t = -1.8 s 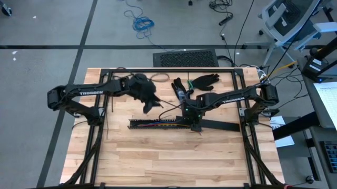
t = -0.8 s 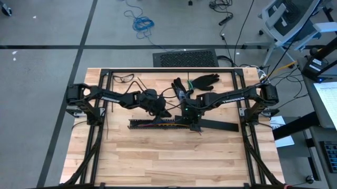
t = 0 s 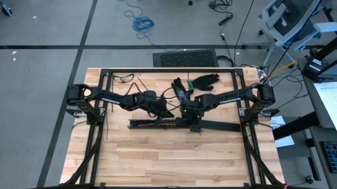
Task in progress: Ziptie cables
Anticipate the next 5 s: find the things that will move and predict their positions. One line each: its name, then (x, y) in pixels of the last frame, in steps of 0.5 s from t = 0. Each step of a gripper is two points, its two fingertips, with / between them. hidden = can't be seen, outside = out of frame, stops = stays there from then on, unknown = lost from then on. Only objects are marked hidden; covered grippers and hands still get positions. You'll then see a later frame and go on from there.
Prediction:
robot's left gripper: (174, 117)/(174, 117) (176, 121)/(176, 121) (180, 125)/(180, 125) (179, 125)/(179, 125) (180, 125)/(180, 125) (179, 125)/(179, 125) (180, 124)/(180, 124) stops
robot's right gripper: (191, 127)/(191, 120) (191, 127)/(191, 120) (191, 127)/(191, 120) (191, 127)/(191, 120) (192, 128)/(191, 121) (192, 128)/(191, 121) (191, 127)/(191, 120) (191, 127)/(191, 119) (190, 125)/(190, 116) (192, 126)/(191, 116) (198, 124)/(197, 113)

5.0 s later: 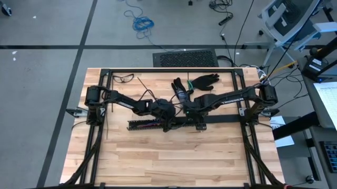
robot's left gripper: (179, 121)/(179, 121) (178, 120)/(178, 120) (178, 120)/(178, 120) (178, 120)/(178, 120) (181, 118)/(181, 118) (181, 118)/(181, 118) (181, 117)/(181, 117) (181, 113)/(181, 113) (175, 86)/(175, 86) (172, 82)/(172, 82) (171, 83)/(171, 83)
robot's right gripper: (198, 124)/(197, 113) (200, 126)/(201, 115) (201, 125)/(202, 115) (201, 124)/(202, 117) (200, 122)/(201, 119) (201, 128)/(202, 123) (203, 116)/(204, 111) (205, 116)/(207, 111) (200, 116)/(201, 111) (193, 110)/(196, 101) (193, 113)/(195, 105)

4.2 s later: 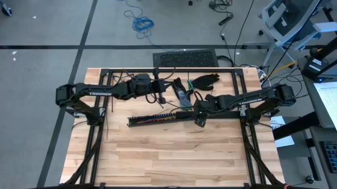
robot's left gripper: (174, 83)/(174, 83) (172, 82)/(172, 82) (170, 83)/(170, 83) (169, 81)/(169, 81) (169, 81)/(169, 81) (168, 82)/(168, 82) (168, 83)/(168, 83) (167, 86)/(167, 86) (167, 96)/(167, 96) (167, 93)/(167, 93) (168, 120)/(168, 120)
robot's right gripper: (197, 115)/(200, 110) (190, 105)/(193, 95) (199, 118)/(201, 109) (197, 115)/(202, 106) (202, 123)/(206, 111) (200, 122)/(201, 109) (205, 127)/(207, 114) (202, 123)/(206, 112) (208, 128)/(211, 116) (210, 138)/(211, 126) (211, 138)/(213, 126)

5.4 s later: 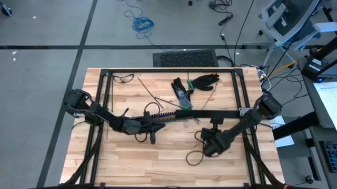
black duct cover strip: (209, 114) (209, 114) (209, 114) (209, 114) (209, 113) (208, 110) (207, 108) (206, 106) (205, 105) (207, 103) (207, 103)
robot's left gripper: (166, 126)/(166, 126) (162, 128)/(162, 128) (159, 126)/(159, 126) stops
robot's right gripper: (208, 132)/(211, 120) (204, 120)/(207, 108) (204, 117)/(207, 106) (205, 116)/(206, 105) (204, 115)/(206, 104) (205, 113)/(207, 102) (205, 111)/(207, 100) (205, 109)/(207, 102) (206, 108)/(206, 104) (207, 107)/(207, 107) (211, 109)/(211, 109)

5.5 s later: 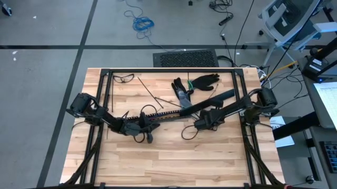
black slotted cable duct: (160, 118) (163, 123) (166, 128) (165, 127) (162, 126) stops
black duct cover strip: (207, 103) (210, 106) (212, 109) (210, 107) (204, 98) stops
bundle of colored wires: (168, 117) (171, 122) (174, 127) (173, 126) (169, 122) stops
robot's left gripper: (160, 127)/(160, 127) (173, 123)/(173, 123) (177, 99)/(177, 99) (172, 82)/(172, 82) (172, 83)/(172, 83) (171, 83)/(171, 83) (171, 85)/(171, 85) (171, 85)/(171, 85) (168, 88)/(168, 88) (167, 91)/(167, 91) (167, 94)/(167, 94)
robot's right gripper: (214, 112)/(214, 112) (217, 102)/(217, 102) (214, 114)/(214, 114) (211, 111)/(211, 111) (198, 99)/(198, 99) (197, 97)/(198, 97) (203, 102)/(205, 102) (204, 99)/(207, 102) (203, 86)/(207, 80) (196, 88)/(195, 81) (201, 98)/(199, 92)

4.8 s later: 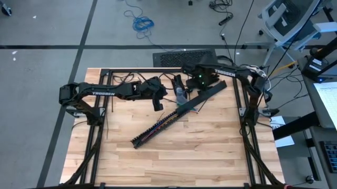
black slotted cable duct: (161, 126) (161, 126) (161, 126) (159, 125) (154, 124) (152, 124) (152, 124) (152, 125) (149, 131) stops
black duct cover strip: (202, 98) (202, 98) (202, 98) (203, 102) (204, 111) (203, 110) (205, 81) (204, 55) (207, 51) (206, 55) (206, 61)
bundle of colored wires: (167, 122) (167, 122) (167, 122) (166, 121) (163, 121) (161, 122) (161, 122) (160, 123) (157, 131) (155, 135) (157, 133)
robot's left gripper: (167, 94)/(167, 94) (167, 94)/(167, 94) (168, 94)/(168, 94) (168, 93)/(168, 93) (167, 95)/(167, 95) (166, 105)/(166, 105) (167, 111)/(167, 111) (172, 121)/(172, 121) (165, 133)/(165, 133) (168, 131)/(168, 131) (174, 125)/(174, 125)
robot's right gripper: (201, 95)/(200, 89) (199, 100)/(197, 94) (200, 100)/(198, 94) (205, 103)/(204, 100) (203, 111)/(203, 111) (201, 116)/(201, 116) (202, 86)/(202, 86) (207, 60)/(207, 60) (208, 60)/(208, 59) (208, 64)/(208, 64) (206, 72)/(206, 72)

